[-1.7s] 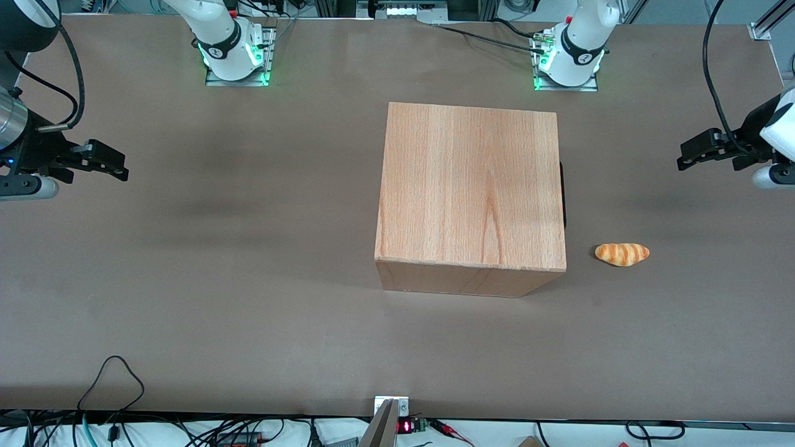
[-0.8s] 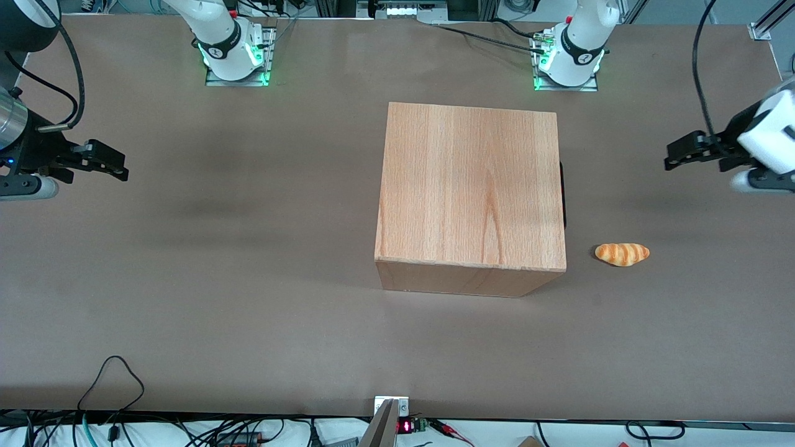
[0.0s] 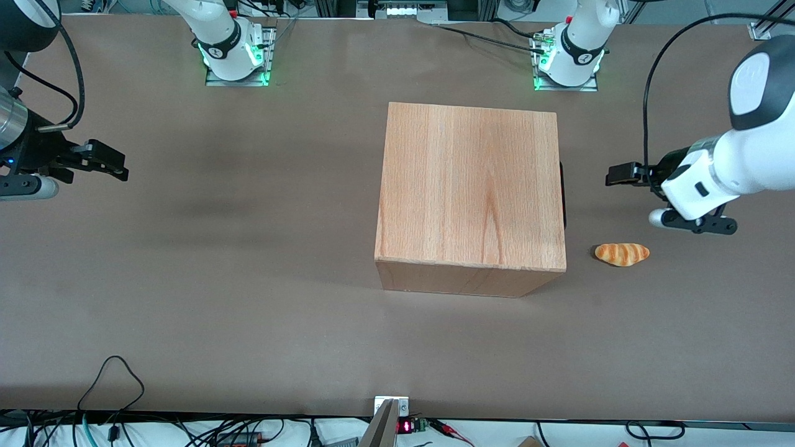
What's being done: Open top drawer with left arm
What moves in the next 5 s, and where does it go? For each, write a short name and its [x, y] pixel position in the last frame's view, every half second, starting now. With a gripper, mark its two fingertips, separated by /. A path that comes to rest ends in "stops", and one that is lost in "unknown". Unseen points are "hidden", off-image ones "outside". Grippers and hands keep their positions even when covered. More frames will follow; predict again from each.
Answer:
gripper: [608, 181]/[650, 187] [589, 189]/[627, 195] [574, 195]/[609, 200] [570, 201]/[603, 206] [566, 203]/[599, 207] [562, 204]/[594, 209] [559, 209]/[591, 213] [557, 210]/[589, 214] [558, 211]/[589, 215] [559, 213]/[591, 216] [563, 220]/[595, 223]

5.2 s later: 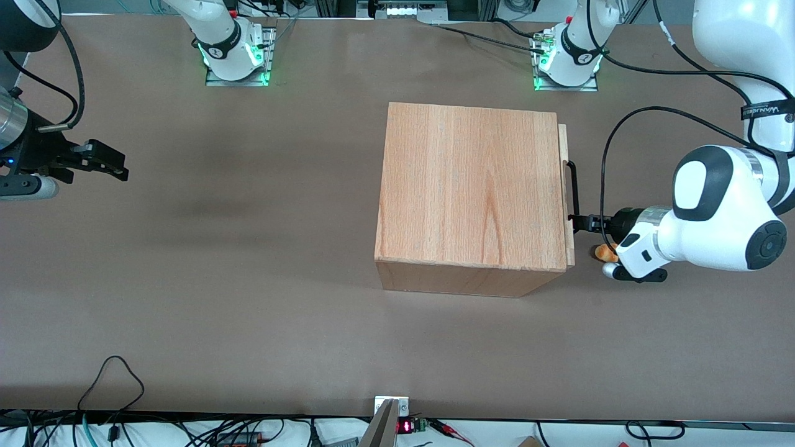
wooden top drawer with black handle: [499, 200] [519, 200] [537, 201] [550, 202] [564, 203] [576, 204] [587, 204] [598, 205] [606, 206] [611, 206] [614, 206]
gripper: [567, 220]/[599, 223] [586, 222]/[618, 223] [602, 223]/[634, 223] [616, 225]/[647, 223] [629, 226]/[659, 222] [640, 227]/[668, 222] [652, 228]/[680, 223] [663, 230]/[690, 224] [674, 230]/[701, 225] stops

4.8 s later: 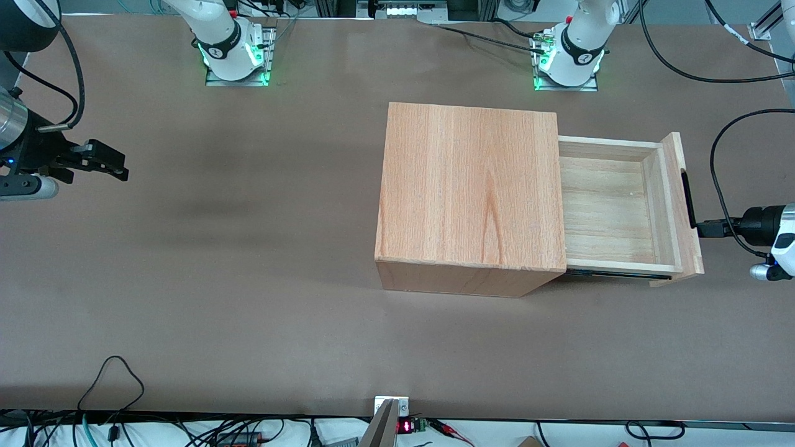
gripper: [678, 229]/[704, 226] [678, 230]/[703, 226] [678, 230]/[702, 226] [680, 229]/[704, 225] [686, 225]/[710, 221] [705, 218]/[731, 215] [720, 214]/[747, 212] [712, 200]/[749, 203] [662, 178]/[708, 181] [668, 161]/[719, 163] [660, 158]/[710, 161]

